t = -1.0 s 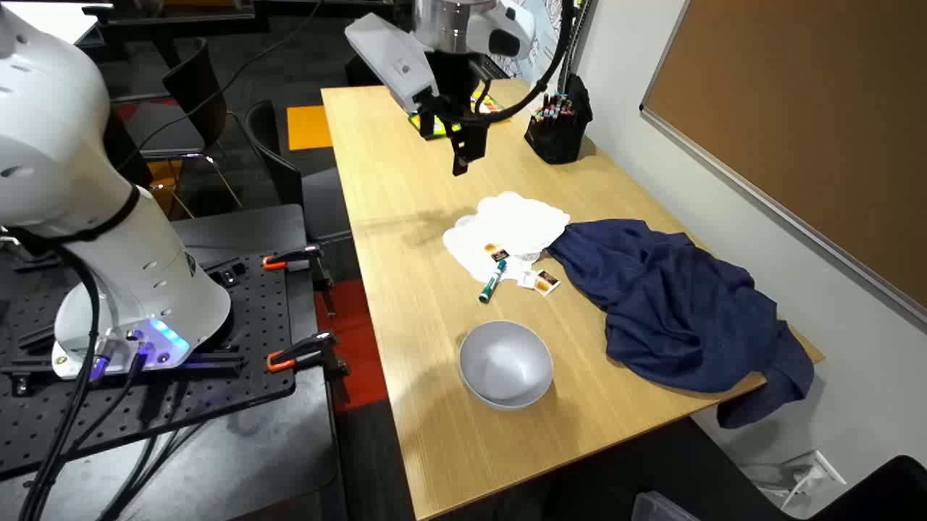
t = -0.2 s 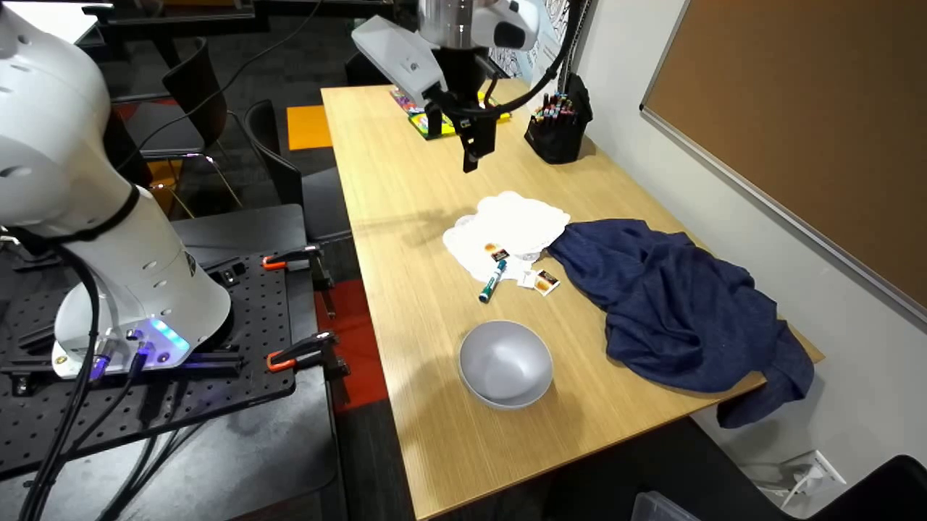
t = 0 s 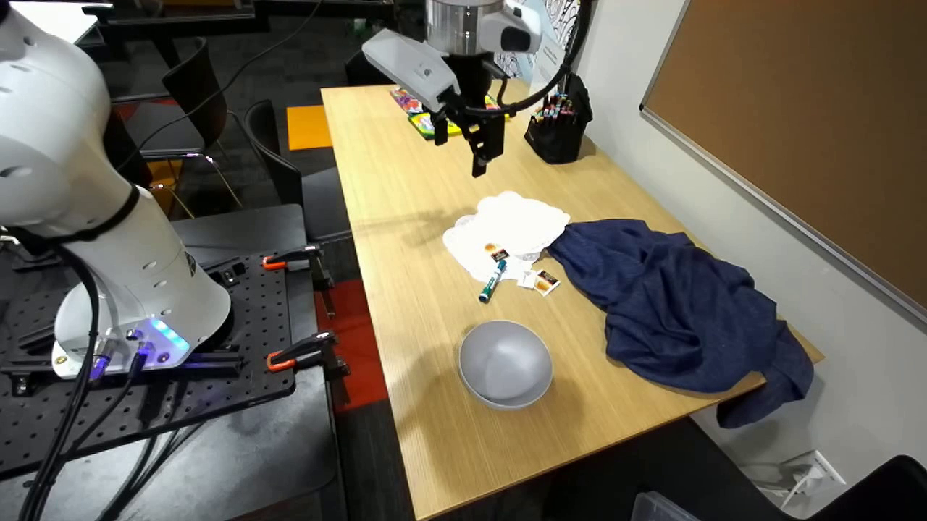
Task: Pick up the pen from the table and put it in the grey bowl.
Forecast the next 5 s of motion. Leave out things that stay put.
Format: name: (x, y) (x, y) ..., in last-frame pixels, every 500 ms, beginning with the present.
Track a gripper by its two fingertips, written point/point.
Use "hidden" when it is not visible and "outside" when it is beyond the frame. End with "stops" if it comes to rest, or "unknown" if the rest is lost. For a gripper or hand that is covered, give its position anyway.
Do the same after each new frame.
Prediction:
gripper: (479, 173)/(443, 144) (494, 202)/(454, 183) (507, 231)/(469, 214) (512, 257)/(476, 238) (519, 268)/(485, 249) (511, 273)/(479, 254) (514, 274)/(482, 256) (518, 277)/(484, 262) (512, 284)/(482, 272) (503, 284)/(493, 279) (503, 274)/(497, 271)

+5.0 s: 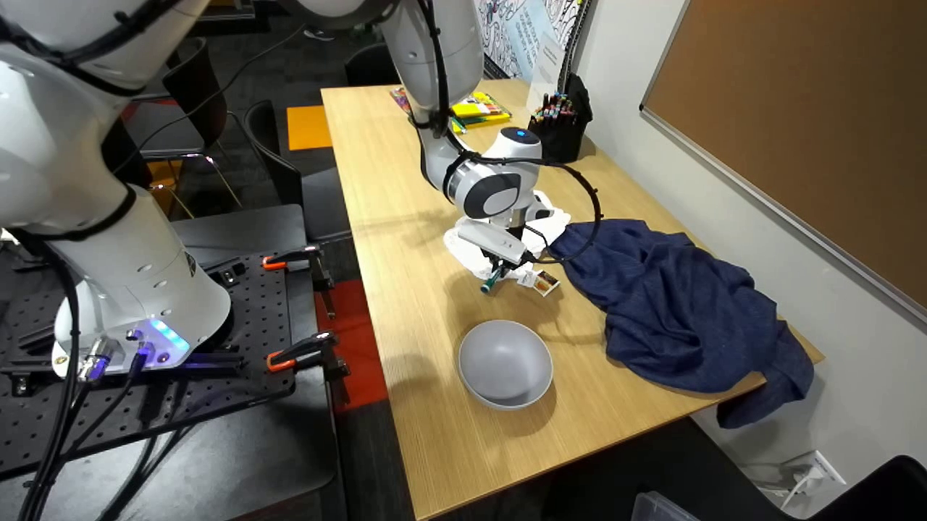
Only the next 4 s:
teal and white marker pen: (500, 272) (504, 256) (509, 265) (515, 277) (523, 299) (517, 324) (510, 340) (504, 354) (498, 366)
gripper: (503, 274)/(497, 271) (508, 258)/(501, 254) (514, 257)/(509, 253) (521, 277)/(516, 271) (531, 302)/(528, 295) (521, 329)/(519, 321) (520, 356)/(519, 345) (529, 363)/(525, 330) (548, 330)/(537, 295)

